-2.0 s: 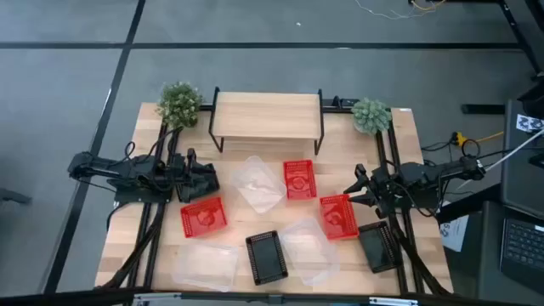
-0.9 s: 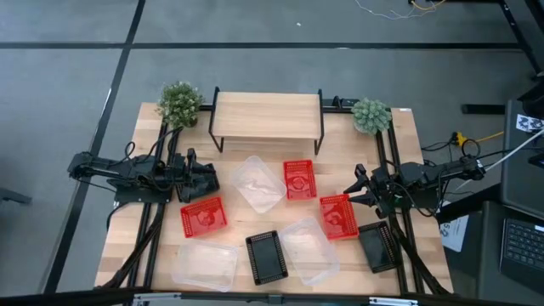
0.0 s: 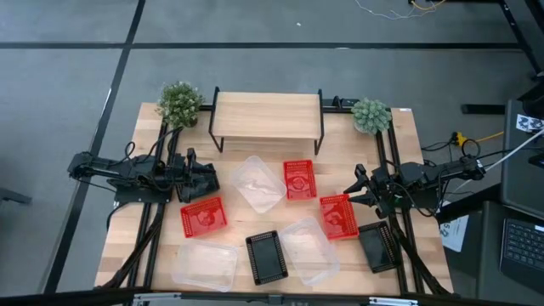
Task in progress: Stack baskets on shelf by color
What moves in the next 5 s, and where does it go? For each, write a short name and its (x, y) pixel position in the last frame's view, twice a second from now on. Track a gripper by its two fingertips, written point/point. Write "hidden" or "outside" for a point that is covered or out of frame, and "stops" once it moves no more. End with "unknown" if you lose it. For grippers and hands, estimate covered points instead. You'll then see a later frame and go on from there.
red plastic basket: (299, 179) (299, 179) (299, 179) (299, 179) (299, 179) (300, 179) (301, 174) (301, 155) (304, 115) (307, 103) (307, 108)
robot's right gripper: (347, 200)/(344, 193) (348, 189)/(345, 183) (371, 184)/(365, 177) (342, 189)/(341, 182) (310, 192)/(309, 185) (307, 202)/(306, 195) (306, 194)/(306, 194) (298, 182)/(298, 181) (300, 122)/(300, 122) (307, 128)/(307, 128) (306, 129)/(306, 128)

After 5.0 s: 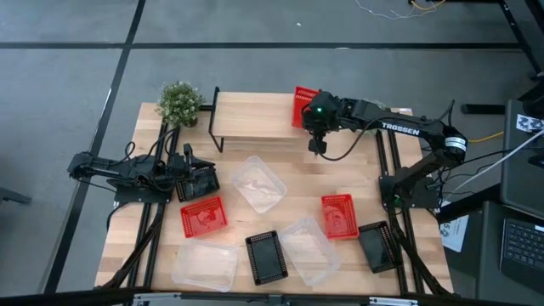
red plastic basket: (339, 216) (339, 216) (339, 216) (339, 216) (339, 216) (338, 213) (337, 208) (324, 202) (305, 150) (301, 100) (305, 101)
robot's right gripper: (306, 129)/(306, 128) (303, 135)/(304, 130) (303, 129)/(305, 123) (339, 192)/(340, 186) (341, 237)/(341, 231) (345, 240)/(346, 234) (340, 233)/(340, 231) (327, 222)/(327, 222) (302, 175)/(302, 175) (300, 123)/(300, 123) (306, 123)/(306, 123)

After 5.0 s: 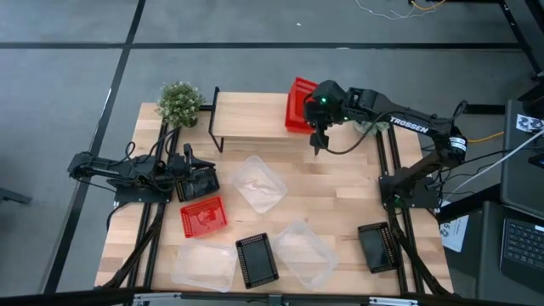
black plastic basket: (379, 247) (379, 247) (379, 247) (379, 247) (379, 247) (379, 247) (372, 237) (343, 197) (341, 195) (338, 192) (337, 190)
robot's right gripper: (305, 123)/(305, 123) (308, 123)/(308, 123) (309, 124)/(309, 123) (305, 127)/(306, 122) (342, 198)/(343, 194) (378, 241)/(380, 236) (363, 230)/(366, 226) (321, 180)/(324, 176) (341, 216)/(341, 210) (349, 215)/(348, 209) (347, 212)/(346, 207)

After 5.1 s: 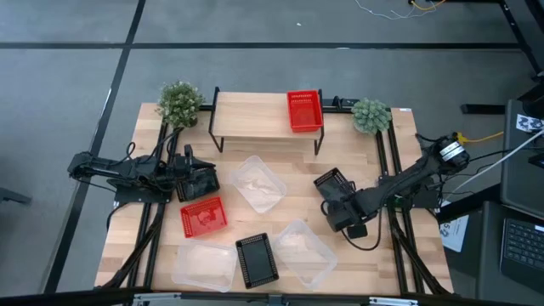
black plastic basket: (337, 190) (347, 192) (326, 176) (296, 137) (265, 98) (265, 103) (265, 107) (265, 111) (267, 110) stops
robot's right gripper: (347, 213)/(346, 207) (346, 212)/(346, 211) (320, 196)/(320, 196) (266, 143)/(266, 143) (262, 123)/(262, 123) (267, 132)/(267, 132) (265, 132)/(266, 127) (264, 132)/(266, 126) (265, 129)/(268, 123) (264, 128)/(269, 123) (264, 133)/(266, 126)

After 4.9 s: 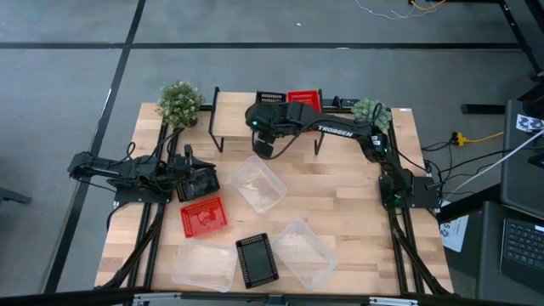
robot's left gripper: (216, 166)/(216, 170) (216, 166)/(216, 170) (216, 166)/(216, 170) (216, 166)/(216, 170) (216, 166)/(216, 170) (216, 166)/(216, 170) (216, 166)/(216, 170) (211, 157)/(211, 161) (223, 161)/(223, 165) (260, 173)/(261, 177) (265, 181)/(266, 187)
robot's right gripper: (264, 133)/(267, 127) (264, 132)/(265, 126) (265, 133)/(264, 126) (265, 132)/(264, 126) (266, 132)/(263, 126) (264, 131)/(261, 125) (275, 141)/(273, 134) (317, 176)/(317, 169) (327, 194)/(327, 187) (337, 197)/(339, 191) (352, 208)/(352, 202)

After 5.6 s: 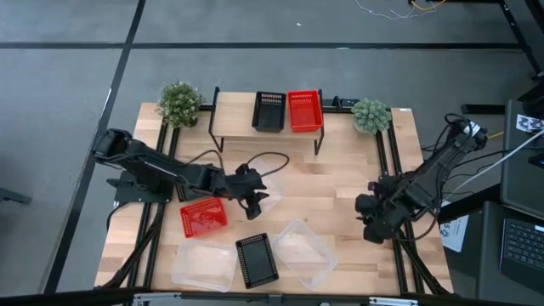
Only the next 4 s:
clear plastic container: (258, 184) (258, 184) (258, 184) (257, 183) (253, 182) (247, 182) (243, 181) stops
robot's left gripper: (268, 189)/(269, 195) (269, 200)/(271, 206) (254, 198)/(254, 205) (267, 204)/(267, 211) (265, 207)/(266, 213) (252, 208)/(254, 214) (265, 206)/(267, 212) (261, 203)/(264, 208) (256, 209)/(259, 214)

